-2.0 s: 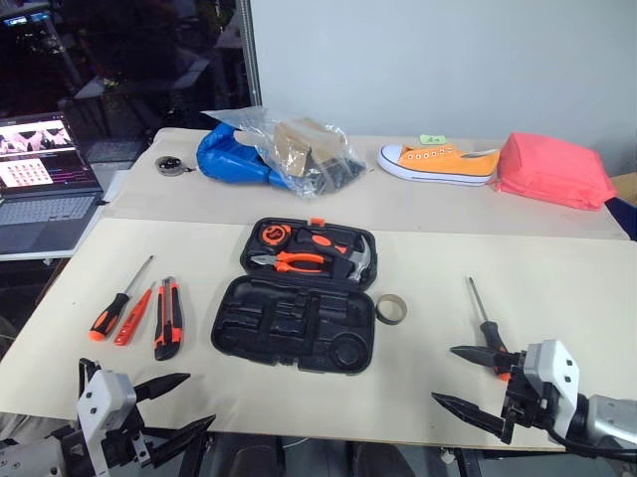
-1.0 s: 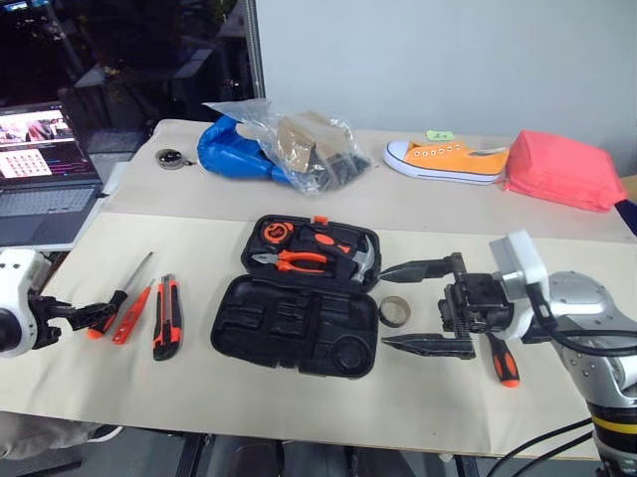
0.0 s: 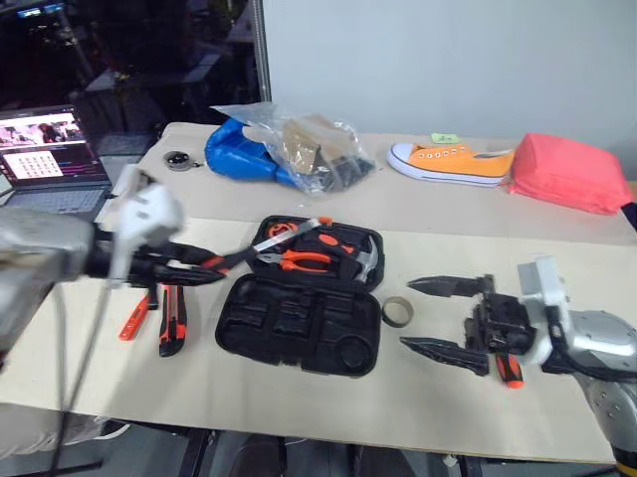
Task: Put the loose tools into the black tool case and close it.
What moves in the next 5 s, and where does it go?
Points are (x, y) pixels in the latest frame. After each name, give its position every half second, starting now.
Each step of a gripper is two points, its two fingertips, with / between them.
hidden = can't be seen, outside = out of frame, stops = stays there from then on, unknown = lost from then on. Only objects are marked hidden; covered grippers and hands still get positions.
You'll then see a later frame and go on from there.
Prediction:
black and orange screwdriver: (253, 250) (271, 293) (279, 288) stops
black and orange screwdriver: (496, 336) (496, 336) (496, 336) (496, 336) (496, 336) (496, 336) (496, 336) (433, 326) (370, 317) (317, 308) (317, 309)
left gripper: (220, 257)/(226, 276) (251, 288)/(248, 298) (264, 283)/(260, 292) (275, 284)/(273, 291) (285, 285)/(287, 290) (300, 285)/(303, 305) (326, 285)/(328, 343) (276, 296)/(286, 349) (225, 306)/(243, 354) (186, 311)/(210, 355) (186, 308)/(211, 352)
right gripper: (406, 284)/(399, 339) (439, 297)/(425, 351) (441, 293)/(424, 346) (442, 295)/(424, 346) (443, 296)/(425, 347) (469, 309)/(445, 349) (527, 336)/(489, 353) (459, 326)/(434, 342) (392, 315)/(379, 331) (334, 305)/(332, 320) (334, 306)/(332, 319)

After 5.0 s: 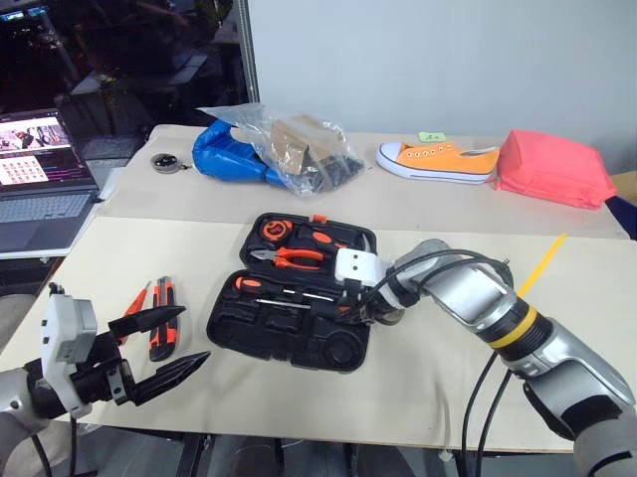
orange voltage tester pen: (130, 315) (130, 315) (130, 315) (130, 315) (130, 315) (152, 310) (248, 290) (257, 307) stops
left gripper: (186, 308)/(211, 352) (187, 308)/(212, 352) (182, 314)/(209, 353) (131, 313)/(169, 334) (91, 322)/(125, 325) (140, 317)/(148, 323) (226, 290)/(228, 304) (243, 300)/(240, 311) (248, 294)/(243, 307) (253, 279)/(242, 297) (263, 292)/(261, 301)
right gripper: (334, 306)/(332, 319) (312, 287)/(311, 295) (307, 303)/(306, 309) (308, 295)/(308, 316) (327, 268)/(324, 314) (347, 266)/(339, 318) (385, 288)/(376, 341) (402, 299)/(390, 355) (403, 300)/(390, 357) (402, 298)/(391, 356) (401, 296)/(389, 352)

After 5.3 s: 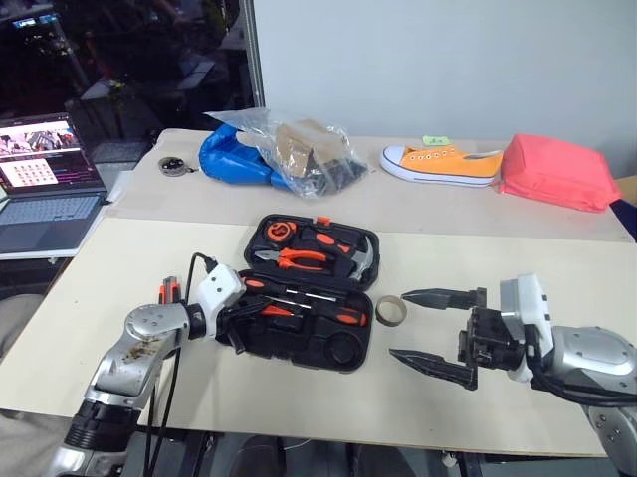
orange and black utility knife: (170, 318) (171, 318) (172, 317) (177, 312) (260, 312) (266, 333) (276, 337) (279, 340) (276, 344) stops
left gripper: (269, 300)/(272, 304) (225, 309)/(243, 310) (170, 321)/(207, 317) (167, 322)/(190, 317) (255, 302)/(252, 335) (254, 320)/(245, 347) (259, 323)/(252, 348) (286, 313)/(283, 326) (296, 324)/(297, 328) (293, 331)/(294, 336) (290, 300)/(298, 341)
right gripper: (401, 295)/(388, 350) (393, 292)/(384, 347) (383, 287)/(378, 343) (382, 285)/(379, 350) (414, 304)/(406, 367) (439, 314)/(426, 377) (437, 307)/(423, 370) (429, 303)/(416, 366) (425, 303)/(413, 365) (418, 305)/(407, 360) (406, 308)/(395, 351)

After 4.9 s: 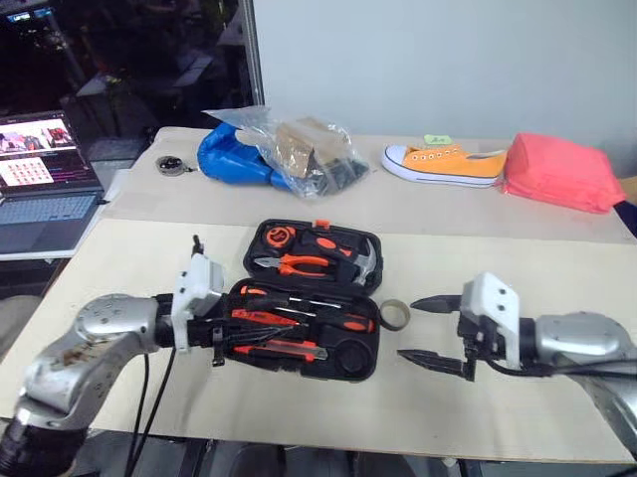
black tool case: (300, 299) (300, 299) (300, 299) (300, 299) (300, 299) (300, 299) (299, 299) (298, 299) (304, 290) (312, 268) (315, 288)
black and orange screwdriver: (285, 297) (285, 297) (285, 297) (285, 297) (285, 297) (285, 297) (284, 297) (283, 297) (289, 290) (295, 278) (298, 284)
black and orange screwdriver: (322, 315) (322, 315) (322, 315) (322, 315) (322, 315) (322, 315) (322, 315) (323, 315) (328, 307) (331, 295) (334, 304)
orange voltage tester pen: (265, 317) (265, 317) (265, 317) (265, 317) (265, 317) (265, 317) (265, 317) (264, 317) (272, 310) (277, 296) (280, 301)
orange and black utility knife: (277, 349) (277, 349) (277, 349) (277, 349) (277, 348) (278, 346) (278, 345) (275, 346) (283, 339) (287, 324) (289, 330)
roll of tape: (397, 314) (386, 321) (372, 329) (357, 338) (357, 349) (356, 353) (354, 357) (351, 359) (359, 345) (361, 331) (362, 343)
left gripper: (293, 324)/(296, 330) (279, 313)/(287, 356) (266, 328)/(273, 375) (253, 344)/(260, 394) (241, 313)/(254, 353) (231, 275)/(251, 302) (229, 244)/(250, 258) (258, 245)/(256, 250) (258, 243)/(256, 248) (256, 226)/(254, 232) (223, 237)/(230, 248)
right gripper: (409, 305)/(397, 352) (392, 318)/(384, 353) (374, 331)/(370, 356) (356, 344)/(356, 359) (354, 324)/(352, 341) (352, 290)/(347, 310) (356, 262)/(351, 280) (378, 261)/(379, 267) (379, 254)/(380, 260) (389, 241)/(388, 247) (400, 270)/(397, 277)

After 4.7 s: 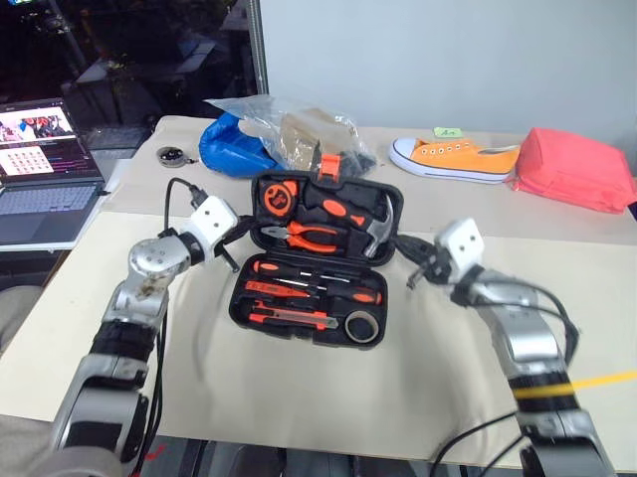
black tool case: (315, 258) (315, 307) (306, 320) (296, 288) (291, 261) stops
black and orange screwdriver: (297, 272) (299, 291) hidden hidden hidden hidden hidden hidden hidden hidden hidden
black and orange screwdriver: (332, 290) (335, 313) hidden hidden hidden hidden hidden hidden hidden hidden hidden
orange voltage tester pen: (279, 290) (281, 309) hidden hidden hidden hidden hidden hidden hidden hidden hidden
orange and black utility knife: (289, 317) (289, 339) hidden hidden hidden hidden hidden hidden hidden hidden hidden
roll of tape: (361, 326) (362, 355) hidden hidden hidden hidden hidden hidden hidden hidden hidden
left gripper: (255, 218)/(253, 224) (201, 249)/(214, 264) (213, 310)/(220, 356) (236, 304)/(248, 351) (262, 275)/(282, 317) (264, 295)/(287, 329) (268, 305)/(289, 335) (260, 292)/(283, 319) (259, 288)/(278, 313) (262, 283)/(276, 315) (265, 283)/(279, 315)
right gripper: (393, 236)/(392, 242) (405, 293)/(400, 300) (416, 380)/(414, 385) (379, 314)/(377, 319) (350, 262)/(348, 267) (346, 283)/(333, 296) (334, 286)/(316, 303) (324, 282)/(306, 299) (322, 282)/(304, 299) (320, 285)/(305, 299) (315, 286)/(303, 295)

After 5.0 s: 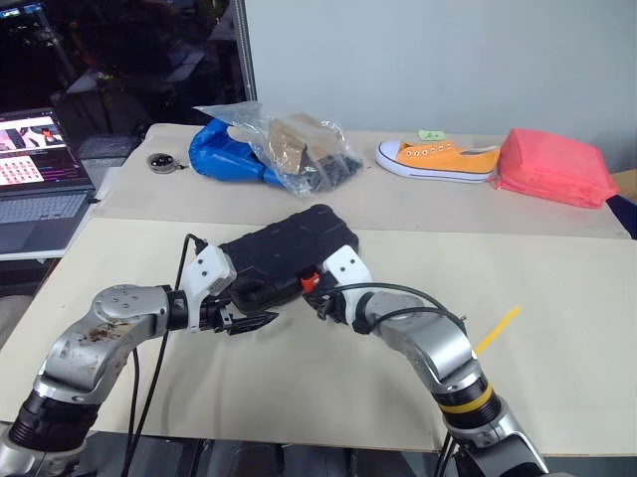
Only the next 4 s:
black tool case: (287, 259) (279, 258) (279, 258) (277, 257) (277, 257) (275, 257) (271, 260) (271, 256) (283, 255)
left gripper: (265, 283)/(279, 315) (268, 284)/(283, 314) (268, 282)/(284, 312) (269, 280)/(284, 308) (268, 279)/(285, 307) (266, 279)/(282, 307) (263, 281)/(279, 307) (253, 288)/(284, 307) (221, 308)/(252, 338)
right gripper: (315, 286)/(303, 295) (304, 285)/(289, 296) (320, 288)/(314, 293) (300, 286)/(296, 291) (300, 267)/(298, 272) (297, 261)/(295, 266) (293, 265)/(291, 269) (305, 274)/(303, 279) (407, 291)/(393, 325)

